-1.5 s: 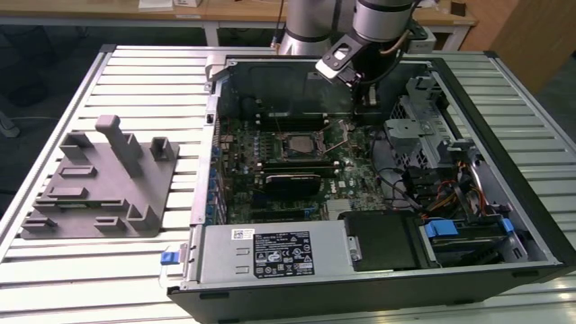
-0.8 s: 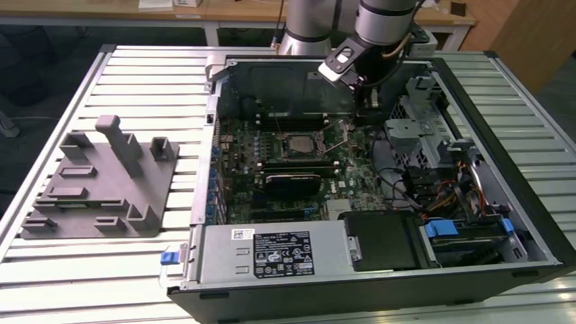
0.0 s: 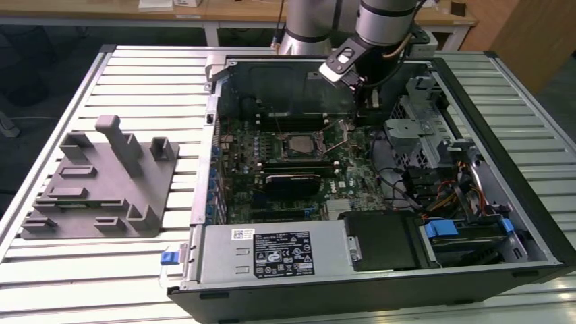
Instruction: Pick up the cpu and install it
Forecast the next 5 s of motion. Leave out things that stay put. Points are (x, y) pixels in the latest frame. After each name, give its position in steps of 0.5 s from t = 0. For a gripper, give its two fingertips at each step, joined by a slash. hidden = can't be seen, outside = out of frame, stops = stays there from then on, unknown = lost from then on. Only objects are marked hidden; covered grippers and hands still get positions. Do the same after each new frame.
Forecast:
gripper: (358, 123)/(358, 123) (358, 125)/(358, 125) (357, 127)/(357, 127) (357, 129)/(356, 129) (356, 130)/(356, 130) (356, 130)/(356, 130) (354, 130)/(354, 130) (351, 130)/(351, 130) (347, 130)/(347, 130) (342, 130)/(342, 130) (337, 130)/(337, 130)

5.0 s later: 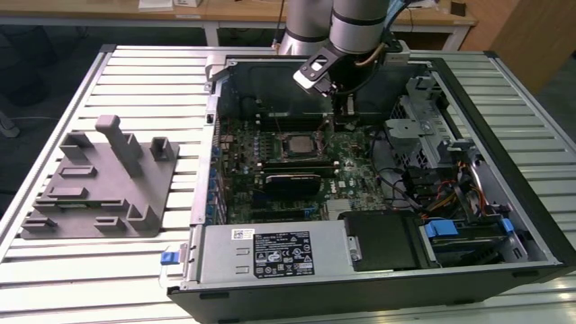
metal CPU socket load plate: (323, 133) (319, 134) (314, 134) (310, 135) (307, 138) (303, 142) stops
gripper: (337, 130)/(337, 130) (332, 130)/(332, 130) (327, 130)/(327, 130) (326, 130)/(326, 130) (326, 130)/(326, 130) (323, 131)/(323, 130) (323, 131)/(323, 130) (319, 131)/(319, 131) (313, 131)/(313, 131) (312, 133)/(312, 132) (310, 135)/(310, 135)

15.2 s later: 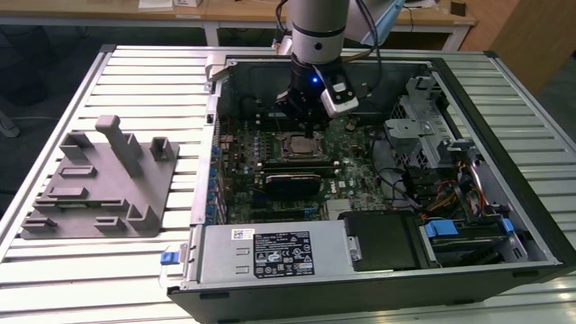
gripper: (308, 135)/(308, 135) (308, 136)/(307, 136) (307, 137)/(307, 137) (306, 138)/(306, 138) (306, 138)/(306, 138) (304, 138)/(304, 138) (303, 138)/(303, 138) (304, 136)/(303, 136) (304, 135)/(303, 135) (300, 135)/(300, 135) (295, 135)/(294, 135)

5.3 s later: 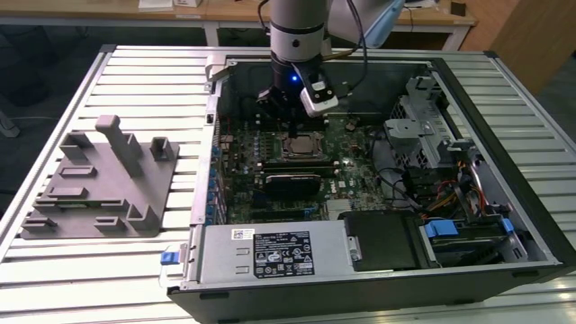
gripper: (292, 135)/(292, 135) (289, 135)/(289, 135) (287, 135)/(287, 135) (285, 135)/(285, 135) (283, 135)/(283, 135) (282, 135)/(281, 135) (280, 135)/(280, 135) (278, 135)/(278, 135) (277, 135)/(277, 135) stops

